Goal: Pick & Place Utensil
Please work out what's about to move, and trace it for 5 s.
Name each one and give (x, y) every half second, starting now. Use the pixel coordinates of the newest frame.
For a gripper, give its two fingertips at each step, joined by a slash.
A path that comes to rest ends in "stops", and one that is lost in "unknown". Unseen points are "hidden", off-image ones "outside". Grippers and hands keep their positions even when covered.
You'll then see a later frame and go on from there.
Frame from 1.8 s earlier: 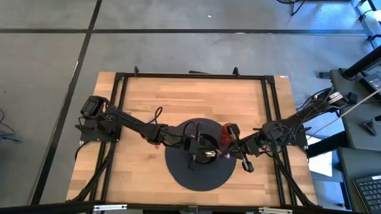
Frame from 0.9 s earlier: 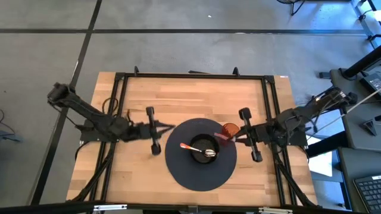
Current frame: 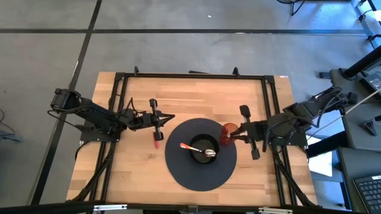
pink knife: (230, 138) (229, 135) (228, 132) (226, 132) (224, 133) stops
robot's right gripper: (227, 136)/(227, 136) (227, 133)/(227, 133) (232, 125)/(232, 125) (228, 125)/(228, 125) (223, 127)/(223, 126) (223, 128)/(223, 120) (238, 122)/(237, 111) (259, 117)/(258, 116) (254, 118)/(254, 118) (245, 126)/(245, 125) (243, 128)/(243, 127)

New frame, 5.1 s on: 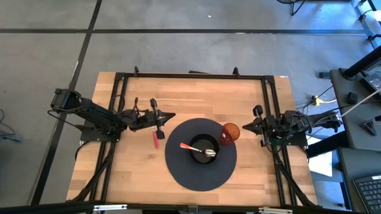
robot's left gripper: (175, 114)/(176, 114) (176, 112)/(176, 112) (166, 113)/(166, 113) (165, 111)/(165, 111) (165, 125)/(165, 125) (160, 129)/(159, 129) (158, 133)/(154, 137) (157, 134)/(153, 138) (155, 136)/(153, 138) (154, 136)/(154, 138) (158, 133)/(158, 134)

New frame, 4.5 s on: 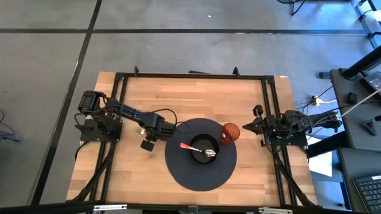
fork with pink handle: (150, 133) (160, 135) (171, 137) (185, 142) (211, 157) (212, 155) (211, 155) (206, 156) stops
robot's left gripper: (154, 136)/(154, 138) (158, 133)/(158, 134) (170, 124)/(170, 125) (189, 144)/(189, 145) (214, 159)/(213, 160) (215, 157)/(214, 158) (216, 156)/(213, 159) (217, 154)/(213, 158) (192, 136)/(192, 136) (159, 108)/(159, 108) (143, 110)/(143, 110)

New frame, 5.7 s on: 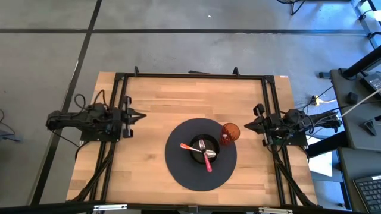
robot's right gripper: (245, 126)/(245, 126) (242, 124)/(242, 124) (242, 122)/(242, 122) (242, 120)/(242, 119) stops

